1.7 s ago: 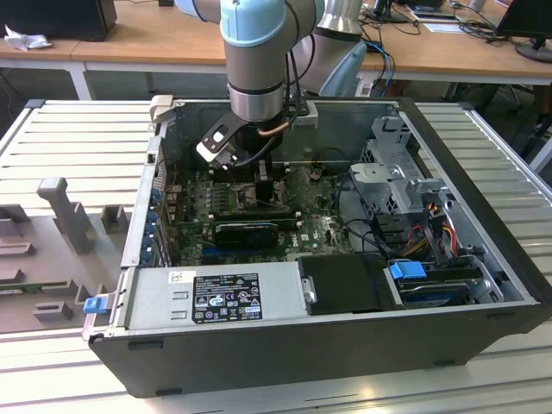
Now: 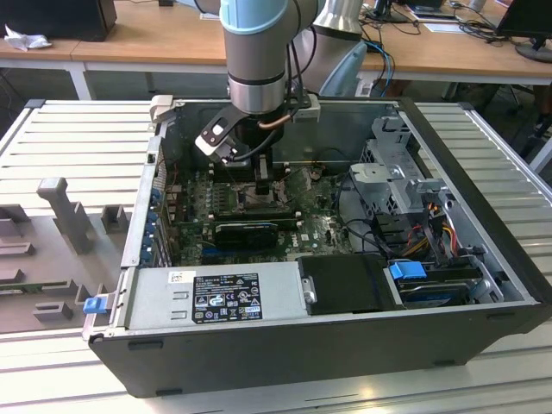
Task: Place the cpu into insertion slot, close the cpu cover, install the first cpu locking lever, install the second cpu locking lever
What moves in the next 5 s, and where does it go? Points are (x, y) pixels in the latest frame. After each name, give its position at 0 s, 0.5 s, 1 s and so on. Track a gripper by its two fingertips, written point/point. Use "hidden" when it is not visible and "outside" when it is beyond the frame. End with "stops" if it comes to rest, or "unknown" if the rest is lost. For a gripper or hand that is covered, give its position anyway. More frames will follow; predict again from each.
gripper: (263, 194)/(263, 194) (263, 192)/(263, 192) (263, 191)/(263, 191) (263, 191)/(263, 191) (263, 190)/(263, 190) (263, 190)/(263, 189) (263, 190)/(263, 189) (263, 189)/(263, 189) (263, 187)/(263, 187) (263, 185)/(263, 185) (263, 182)/(263, 182)

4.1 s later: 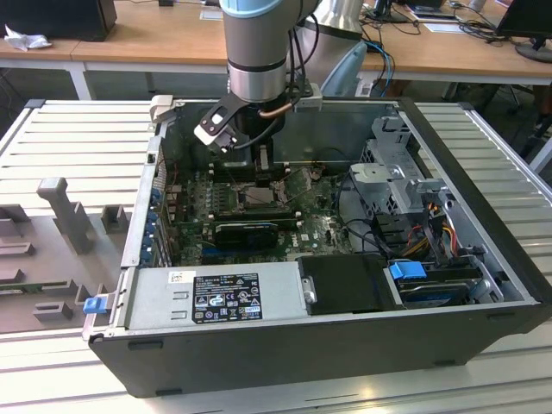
gripper: (263, 187)/(263, 187) (263, 184)/(263, 184) (263, 181)/(263, 180) (264, 175)/(264, 175) (270, 175)/(270, 175) (274, 175)/(273, 174) (274, 171)/(274, 171) (274, 167)/(274, 167) stops

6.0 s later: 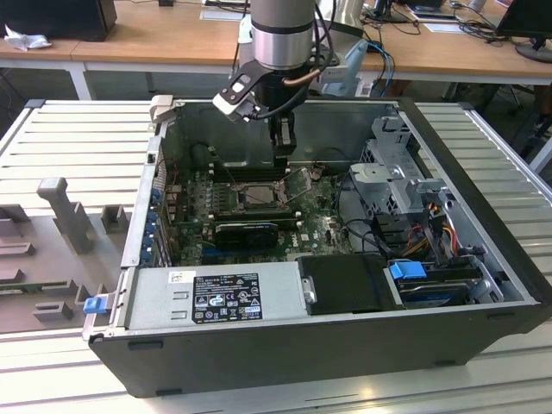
gripper: (280, 167)/(280, 167) (282, 167)/(282, 167) (285, 167)/(285, 167) (287, 167)/(286, 167) (289, 167)/(289, 167) (295, 168)/(295, 168) (302, 173)/(302, 172) (315, 174)/(315, 174) (322, 176)/(322, 176) (322, 179)/(322, 179) (315, 180)/(314, 180)

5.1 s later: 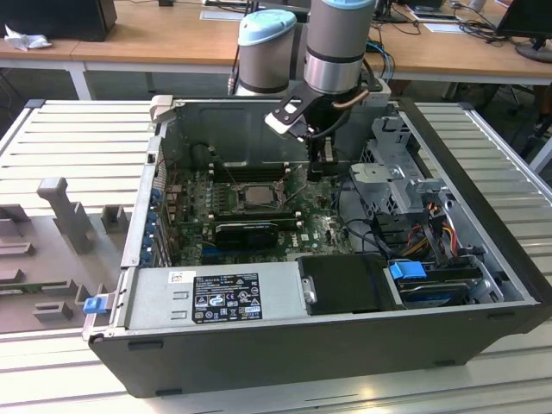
gripper: (313, 180)/(313, 180) (311, 180)/(311, 180) (309, 180)/(309, 180) (309, 180)/(309, 180) (308, 180)/(308, 180) (307, 180)/(307, 180) (306, 180)/(306, 180) stops

